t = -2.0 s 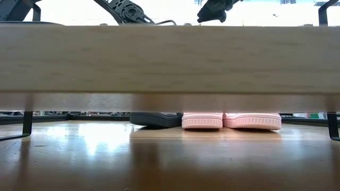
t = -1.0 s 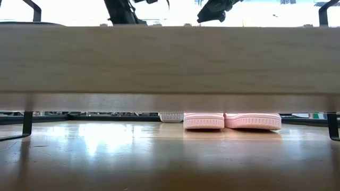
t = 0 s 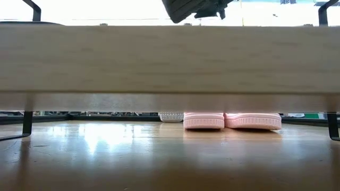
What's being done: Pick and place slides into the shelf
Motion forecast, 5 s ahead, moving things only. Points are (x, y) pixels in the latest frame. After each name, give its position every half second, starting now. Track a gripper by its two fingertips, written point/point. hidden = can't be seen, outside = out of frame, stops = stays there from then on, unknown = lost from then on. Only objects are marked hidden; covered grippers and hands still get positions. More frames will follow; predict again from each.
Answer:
black slide sandal: (185, 0) (170, 6) (161, 9) (154, 10) (146, 10) (131, 10) (114, 11) (112, 13) (110, 14) (110, 16) (120, 16)
wooden shelf with black metal legs: (175, 68) (175, 68) (175, 68) (175, 68) (175, 68) (175, 68) (175, 68) (175, 71) (174, 73) stops

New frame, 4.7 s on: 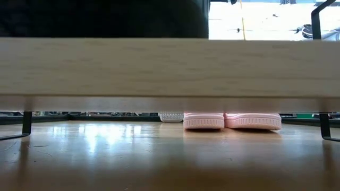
black slide sandal: (112, 16) (126, 16) (122, 16) (128, 16) stops
left gripper: (121, 13)/(145, 13) (130, 15)/(154, 15) (128, 15)/(152, 15) (125, 16)/(164, 16) (114, 16)/(175, 16) outside outside outside outside outside outside

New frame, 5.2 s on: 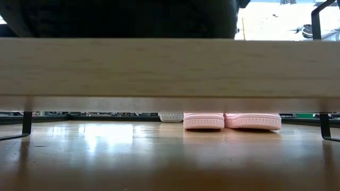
right gripper: (194, 34)/(231, 34) (189, 66)/(226, 66) (189, 79)/(224, 79) (190, 92)/(221, 92) (193, 99)/(218, 99) (199, 98)/(212, 98) (198, 98)/(209, 98) (202, 81)/(213, 81) (207, 61)/(219, 61) (215, 42)/(228, 42) (232, 26)/(246, 26)

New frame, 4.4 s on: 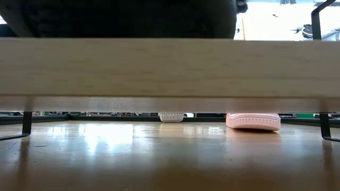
black slide sandal: (127, 16) (127, 16) (127, 16) (143, 20) (158, 24) (156, 28) (146, 29) (146, 31) (167, 37) (184, 40) (200, 44)
pink slide sandal: hidden hidden (263, 24) (277, 29) (292, 34) (289, 35) (276, 28) (278, 27) (290, 33) (296, 35) (307, 40)
wooden shelf with black metal legs: (173, 75) (173, 75) (173, 75) (175, 79) (176, 83) (173, 85) (171, 86) (170, 87) (170, 91) (176, 92) (183, 94)
black slide sandal: (11, 42) (11, 42) (11, 42) (15, 44) (20, 46) (21, 47) (20, 48) (21, 48) (28, 50) (35, 50) (44, 50)
right gripper: (211, 45)/(224, 45) (228, 29)/(242, 29) (245, 13)/(260, 13) (256, 18)/(272, 18) (266, 23)/(283, 23) (265, 25)/(282, 25) (256, 21)/(273, 21) (258, 21)/(275, 21) (266, 25)/(283, 25) (271, 27)/(288, 27) (281, 32)/(298, 32)

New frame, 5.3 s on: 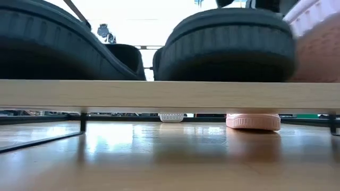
black slide sandal: (224, 50) (209, 48) (200, 46) (195, 45) (184, 41) (179, 39) stops
pink slide sandal: (321, 45) (312, 45) (307, 44) (304, 43) (300, 41) stops
black slide sandal: (57, 50) (53, 49) (51, 49) (49, 49) (41, 48) (38, 47) stops
right gripper: (295, 38)/(312, 38) (287, 38)/(304, 38) (283, 38)/(300, 38) (280, 37)/(298, 37) (275, 35)/(296, 35) (263, 33)/(305, 33) (256, 29)/(303, 29) outside outside (226, 45)/(268, 45) (226, 55)/(266, 55)

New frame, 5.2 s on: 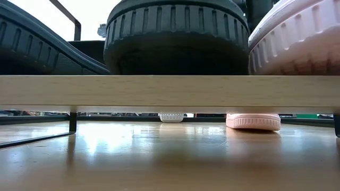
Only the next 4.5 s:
right gripper: (226, 58)/(265, 58) (226, 72)/(263, 72) (228, 80)/(264, 80) (230, 88)/(265, 88) (232, 92)/(266, 92) stops

